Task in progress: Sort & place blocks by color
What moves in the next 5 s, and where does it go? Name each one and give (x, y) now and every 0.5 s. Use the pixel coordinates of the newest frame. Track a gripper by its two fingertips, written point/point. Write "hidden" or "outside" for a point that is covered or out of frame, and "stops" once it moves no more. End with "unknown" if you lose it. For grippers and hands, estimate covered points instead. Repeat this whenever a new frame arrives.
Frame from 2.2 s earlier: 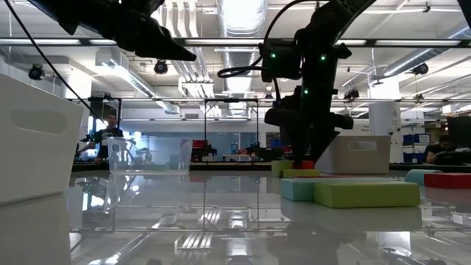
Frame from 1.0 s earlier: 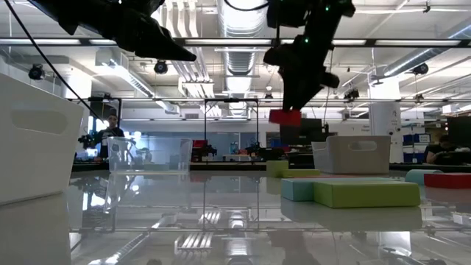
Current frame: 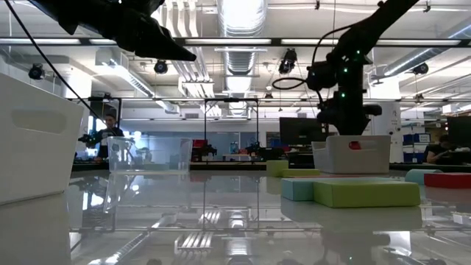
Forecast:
small green block: (277, 169) (277, 169) (277, 169) (277, 169) (277, 169) (277, 169) (277, 169) (277, 169) (277, 169) (277, 169) (276, 129)
robot's left gripper: (193, 59)/(190, 58) (193, 59)/(190, 58) (193, 60)/(191, 57) (202, 69)/(202, 63) (223, 81)/(226, 76) (241, 91)/(245, 87) (264, 109)/(271, 106) (277, 148)/(287, 150) (270, 158)/(280, 161) (269, 162)/(274, 163) (270, 126)/(274, 127)
robot's right gripper: (348, 145)/(352, 143) (343, 145)/(351, 143) (331, 122)/(337, 121) (313, 102)/(316, 104) (302, 102)/(303, 104) (289, 77)/(289, 78) (300, 54)/(300, 55) (304, 62)/(304, 63) (305, 64)/(304, 65) (305, 64)/(304, 65) (306, 68)/(305, 69)

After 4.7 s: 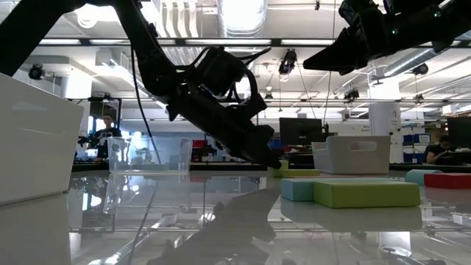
small green block: (277, 169) (256, 95) (179, 11) hidden hidden hidden hidden hidden hidden hidden hidden
flat green block: (301, 174) (301, 174) (301, 174) (301, 174) (301, 174) (301, 174) (301, 174) (301, 174) (294, 162) (287, 151) (278, 132)
robot's left gripper: (269, 160)/(275, 162) (258, 88)/(261, 87) (116, 24)/(106, 6) outside outside outside (175, 7)/outside outside (190, 5)/outside (192, 6)/outside (202, 10)/(200, 0)
robot's right gripper: (305, 64)/(304, 65) (307, 71)/(307, 72) (308, 77)/(308, 78) (309, 78)/(308, 79) (309, 78)/(308, 79) (317, 91)/(317, 93) (329, 96)/(328, 97) (317, 132)/(315, 131) (308, 169)/(307, 165) (306, 177)/(306, 175) (275, 118)/(275, 119)

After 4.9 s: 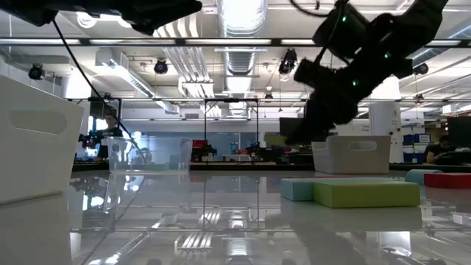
flat green block: (281, 141) (266, 93) (252, 46) (246, 26) (243, 20) (151, 20) (31, 26) hidden hidden hidden hidden
robot's left gripper: (200, 7)/outside (214, 15)/(216, 5) (233, 19)/(239, 8) (244, 14)/(249, 7) (244, 10)/(248, 3) (207, 16)/(206, 9) outside outside outside outside (197, 38)/(183, 38)
robot's right gripper: (286, 140)/(286, 139) (252, 33)/(250, 39) (248, 30)/(246, 36) (249, 28)/(247, 33) (252, 25)/(248, 40) (273, 34)/(267, 46) (278, 48)/(273, 57) (278, 50)/(273, 58) (278, 50)/(273, 58) (277, 49)/(273, 59) (305, 59)/(299, 73)

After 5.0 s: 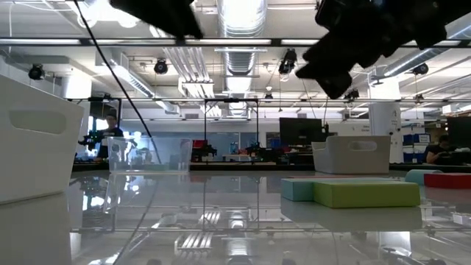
flat red block: (450, 180) (450, 180) (450, 180) (450, 180) (447, 181) (421, 130) (355, 85) (340, 107) (334, 134) hidden hidden
robot's left gripper: (197, 38)/(183, 38) (225, 42)/(218, 45) (227, 40)/(220, 43) (231, 35)/(225, 37) (231, 36)/(226, 38) (233, 45)/(228, 50) (229, 61)/(225, 67) (228, 63)/(224, 69) stops
robot's right gripper: (305, 59)/(299, 73) (396, 125)/(390, 129) (465, 141)/(439, 144) outside/(455, 168) outside/(467, 182) outside/(465, 150) (368, 78)/(364, 81) (345, 108)/(349, 108) (337, 133)/(342, 134) (337, 131)/(346, 131) (337, 89)/(343, 93)

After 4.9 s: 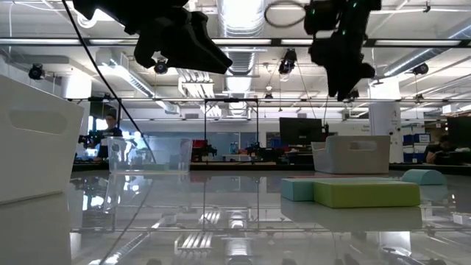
light blue half-round block: (424, 177) (424, 177) (424, 177) (415, 169) (370, 125) (324, 82) (296, 50) (291, 34) (291, 34) (291, 34) (291, 38)
robot's left gripper: (227, 64)/(223, 69) (227, 65)/(223, 69) (227, 64)/(223, 69) (227, 65)/(223, 69) (227, 65)/(223, 69) (234, 50)/(232, 50) (245, 16)/(246, 7) (268, 14)/outside (288, 33)/(299, 15) (293, 29)/(301, 18) (294, 30)/(299, 23)
robot's right gripper: (334, 96)/(340, 99) (405, 99)/(395, 104) (433, 137)/(416, 140) (443, 175)/(420, 171) (435, 185)/(423, 182) (336, 113)/(331, 116) (293, 45)/(290, 51) (287, 38)/(284, 45) (287, 37)/(284, 44) (287, 38)/(284, 44) (287, 40)/(283, 48)

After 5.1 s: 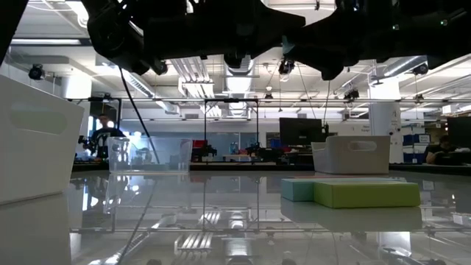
light blue half-round block: (291, 39) (241, 59) (179, 99) (149, 132) (140, 158) (141, 163) stops
flat red block: (321, 182) (321, 182) (321, 182) (321, 182) (321, 182) (321, 182) (321, 182) (321, 182) (321, 182) (310, 182) (302, 182)
robot's left gripper: (294, 30)/(299, 24) (253, 56)/(256, 54) (177, 102)/(180, 104) (141, 130)/(143, 133) (135, 142)/(139, 148) (163, 106)/(171, 108) (208, 46)/(213, 35) (216, 25)/(217, 5) stops
robot's right gripper: (286, 40)/(283, 52) (299, 72)/(298, 86) (303, 78)/(302, 91) (302, 80)/(302, 92) (302, 80)/(302, 92) (302, 79)/(303, 93) (304, 79)/(303, 94) (321, 121)/(314, 127) (336, 168)/(324, 165) (316, 176)/(309, 169) (303, 140)/(299, 137)

